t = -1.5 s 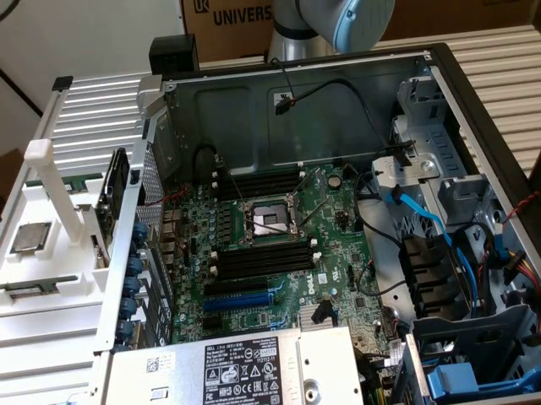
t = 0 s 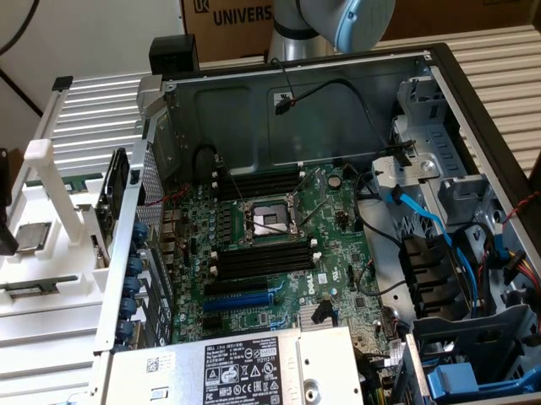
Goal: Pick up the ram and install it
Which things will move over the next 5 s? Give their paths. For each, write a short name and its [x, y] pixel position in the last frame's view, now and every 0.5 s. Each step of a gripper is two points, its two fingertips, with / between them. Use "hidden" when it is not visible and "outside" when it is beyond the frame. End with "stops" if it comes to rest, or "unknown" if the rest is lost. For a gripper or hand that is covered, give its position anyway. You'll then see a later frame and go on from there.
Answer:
black robot gripper: [8, 253]/[14, 240] [10, 257]/[15, 244] [11, 262]/[16, 248] [12, 266]/[18, 252] [14, 270]/[19, 255] [16, 272]/[22, 258] [18, 275]/[24, 260] [21, 277]/[27, 263] [25, 280]/[31, 266] [29, 284]/[35, 269] [34, 287]/[40, 272]

